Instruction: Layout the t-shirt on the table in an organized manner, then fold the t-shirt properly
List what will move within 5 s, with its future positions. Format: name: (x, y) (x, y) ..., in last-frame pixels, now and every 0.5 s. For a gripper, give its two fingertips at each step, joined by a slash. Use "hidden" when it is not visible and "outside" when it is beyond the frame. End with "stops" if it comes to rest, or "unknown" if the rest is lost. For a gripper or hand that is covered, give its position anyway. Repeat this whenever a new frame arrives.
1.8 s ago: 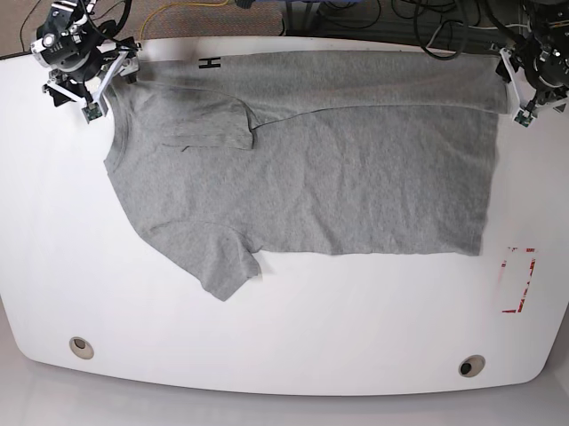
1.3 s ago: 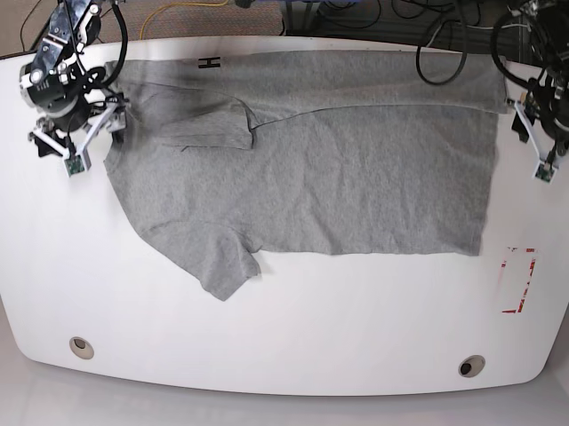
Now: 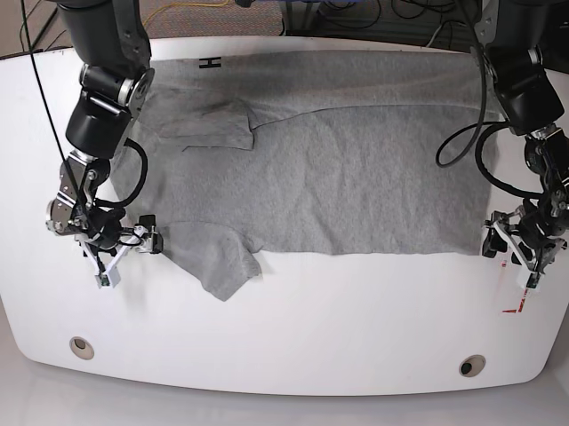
grey t-shirt: (307, 158) (307, 158) (307, 158) (307, 158) (307, 158) (307, 158) (307, 158) (307, 157) (307, 150) (308, 142) (308, 126)
robot's left gripper: (512, 265)/(487, 259) (507, 255)/(483, 250) (507, 254)/(482, 249) (497, 251)/(474, 249) (480, 245)/(458, 244) (473, 248)/(452, 248) (462, 245)/(461, 245) (464, 248)/(463, 248) (471, 241)/(470, 240) (489, 220)/(488, 220) (493, 188)/(492, 188)
robot's right gripper: (158, 253)/(124, 254) (168, 244)/(136, 243) (172, 240)/(154, 240) (171, 238)/(169, 238) (170, 238)/(169, 238) (170, 238)/(169, 238) (169, 238)/(168, 238) (160, 237)/(159, 237) (144, 235)/(143, 236) (131, 221)/(129, 221) (127, 191)/(126, 191)

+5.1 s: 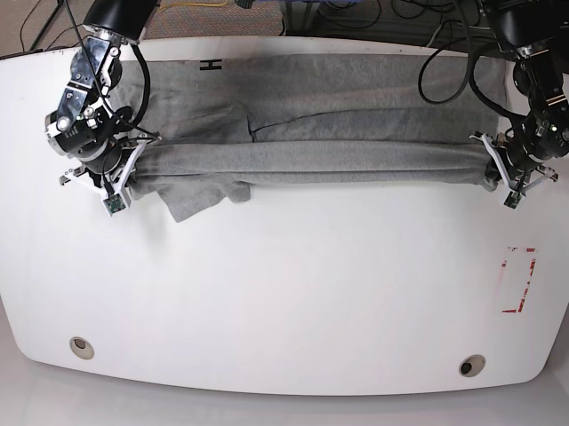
grey t-shirt: (308, 122) (308, 111) (308, 110) (309, 108) (309, 107) (309, 107) (310, 107) (310, 107) (312, 105) stops
robot's left gripper: (492, 181)/(491, 181) (490, 155)/(489, 154) (502, 147)/(487, 140) (509, 156)/(482, 142) (511, 171)/(483, 155) stops
robot's right gripper: (127, 185)/(126, 185) (134, 157)/(132, 157) (138, 142)/(114, 151) (158, 165)/(120, 178) (204, 187)/(168, 195) (221, 187)/(187, 194) (225, 186)/(215, 189) (223, 182)/(221, 182) (227, 163)/(226, 164) (244, 121)/(243, 123) (254, 85)/(248, 95)

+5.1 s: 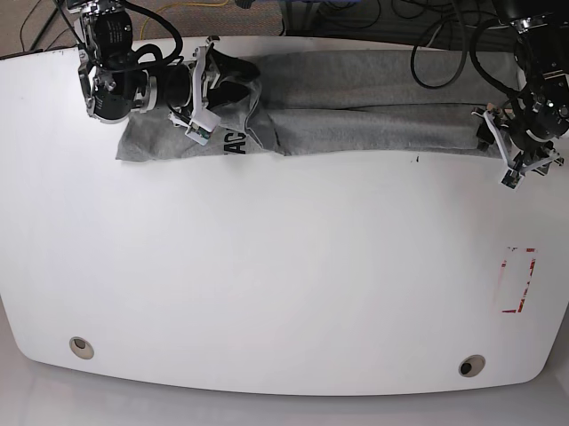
grey t-shirt: (314, 104) (314, 104) (314, 104) (311, 113) (303, 145) (301, 147) (300, 147) (300, 147) (300, 147) (300, 147) (291, 147)
robot's left gripper: (510, 170)/(482, 154) (507, 154)/(479, 138) (493, 125)/(465, 110) (482, 134)/(455, 121) (470, 163)/(444, 149) (501, 173)/(473, 162) (524, 172)/(494, 169) (503, 168)/(476, 168) (481, 175)/(454, 172) (458, 170)/(455, 169) (426, 177)/(423, 176)
robot's right gripper: (256, 77)/(245, 95) (230, 87)/(211, 111) (190, 106)/(183, 111) (182, 120)/(176, 124) (166, 150)/(160, 153) (163, 153)/(156, 156) (164, 152)/(158, 155) stops

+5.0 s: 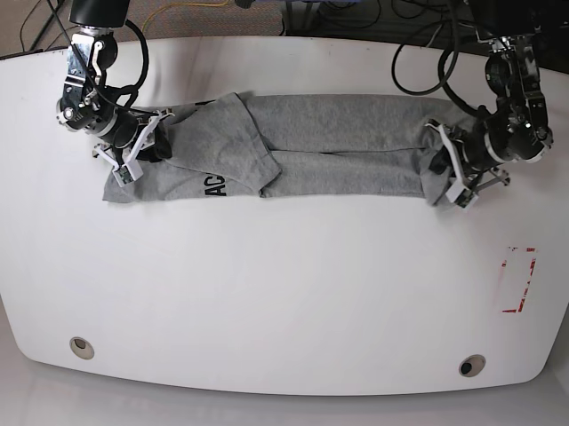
grey t-shirt: (291, 147) (264, 149) (251, 149) stops
robot's left gripper: (426, 177)/(423, 176) (348, 180)/(347, 178) (304, 173)/(303, 170) (299, 170)/(296, 167) (290, 185)/(270, 159) (358, 207)/(335, 184) (385, 197)/(361, 177) (374, 176)/(352, 157) (344, 162)/(332, 149) (313, 147)/(309, 139) (271, 145)/(268, 136)

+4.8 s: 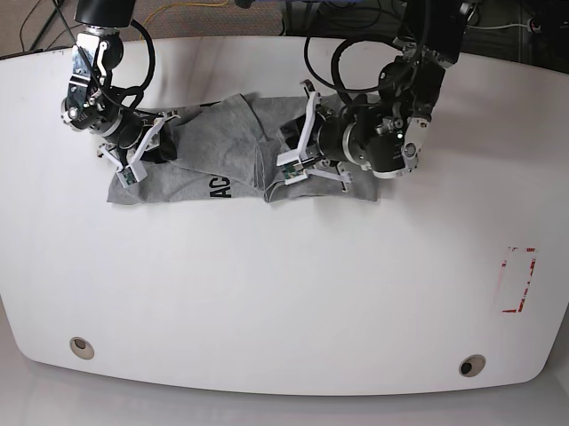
robot's left gripper: (286, 143)/(282, 135) (265, 143)/(259, 122) (308, 186)/(294, 159) (349, 196)/(331, 174) (346, 167)/(341, 160) (373, 143)/(368, 136) (375, 143)/(370, 137) (374, 147)/(370, 141) stops
robot's right gripper: (173, 153)/(167, 155) (173, 153)/(167, 156) (173, 153)/(167, 156) (173, 153)/(167, 156) (173, 155)/(167, 157) (170, 161)/(163, 164) (139, 182)/(102, 188) (114, 172)/(83, 165) (132, 173)/(104, 163) (159, 178)/(134, 173) (150, 161)/(147, 161)

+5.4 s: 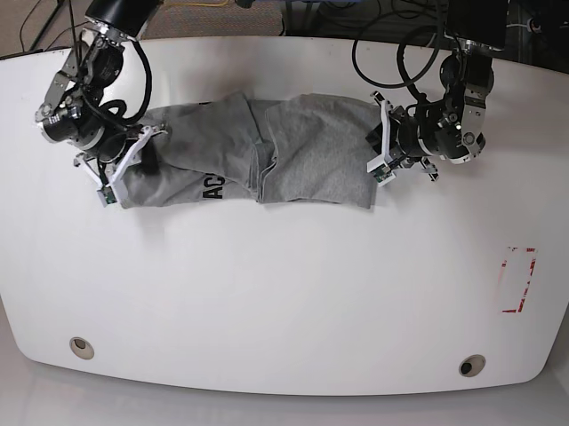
grey t-shirt: (251, 152) (274, 154) (287, 156) (298, 158) (300, 159) (302, 160) (295, 159) (298, 160) (297, 157) stops
robot's left gripper: (374, 148)/(369, 142) (374, 148)/(369, 142) (372, 148)/(368, 143) (367, 150)/(362, 144) (366, 150)/(362, 144) (366, 150)/(361, 144) (365, 150)/(360, 144) (364, 150)/(359, 145) stops
robot's right gripper: (154, 172)/(150, 173) (207, 181)/(204, 183) (262, 178)/(258, 180) (283, 180)/(279, 182) (294, 181)/(290, 184) (293, 181)/(289, 184) (267, 181)/(263, 184) (281, 178)/(277, 181) (308, 171)/(285, 191) (313, 169)/(278, 198) (278, 168)/(245, 195)

